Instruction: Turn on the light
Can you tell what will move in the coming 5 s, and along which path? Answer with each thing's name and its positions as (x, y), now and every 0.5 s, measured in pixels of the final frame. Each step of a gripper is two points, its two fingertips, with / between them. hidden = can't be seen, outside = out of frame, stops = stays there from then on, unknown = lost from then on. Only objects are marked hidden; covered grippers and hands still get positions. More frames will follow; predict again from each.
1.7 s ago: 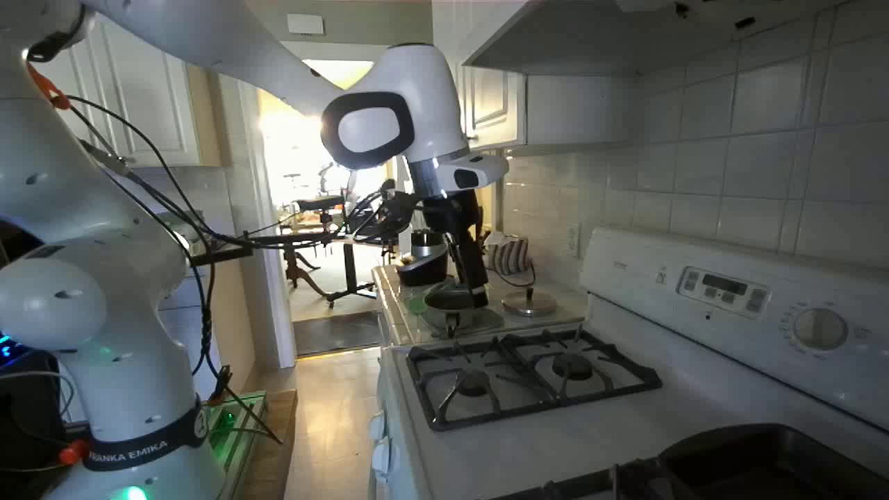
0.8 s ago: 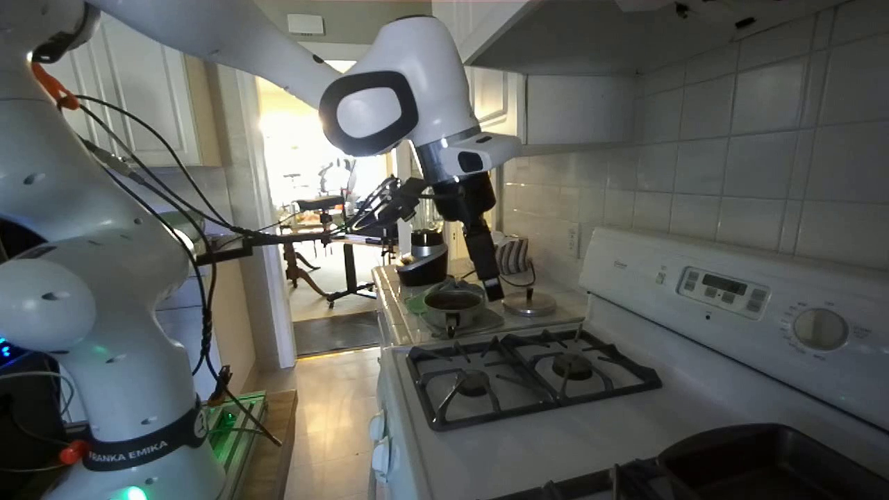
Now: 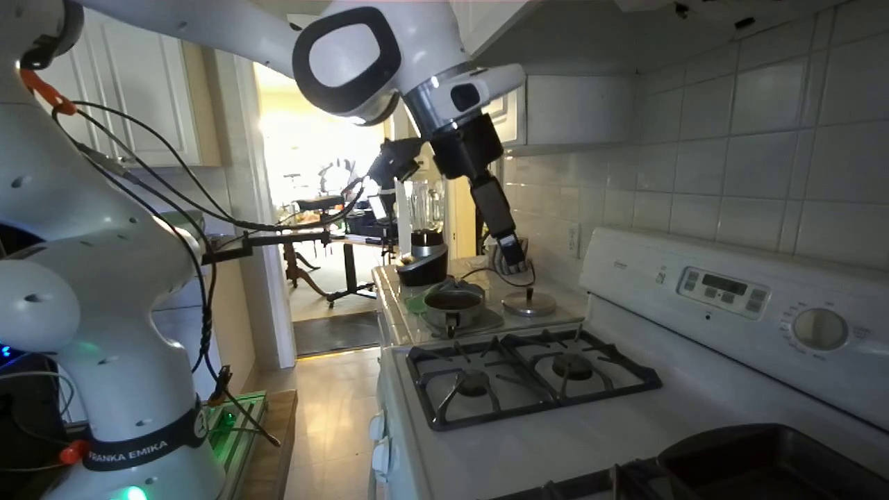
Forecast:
gripper: (518, 263)/(510, 243) (520, 202)/(500, 203) (533, 112)/(502, 140) (515, 44)/(488, 91) outside/(482, 20) outside outside outside outside outside outside

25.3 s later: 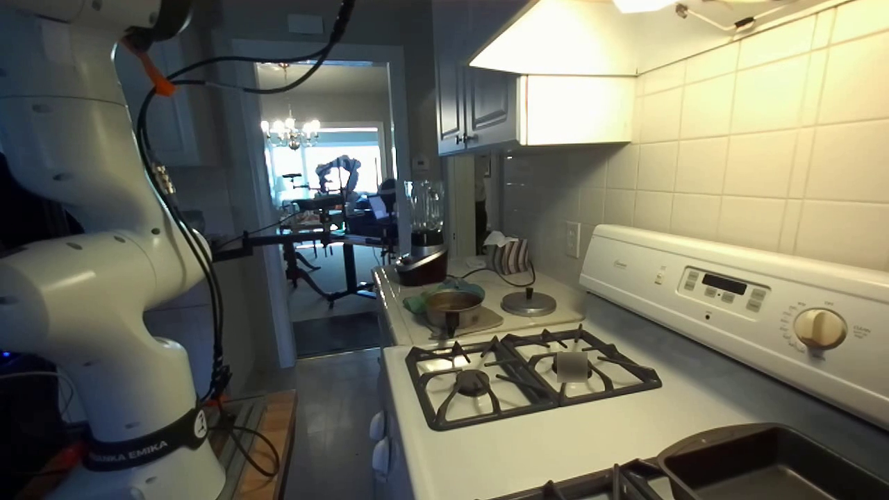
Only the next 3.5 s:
gripper: outside outside outside outside outside (365, 41)/(369, 48) (437, 66)/(432, 79) (455, 111)/(443, 114)

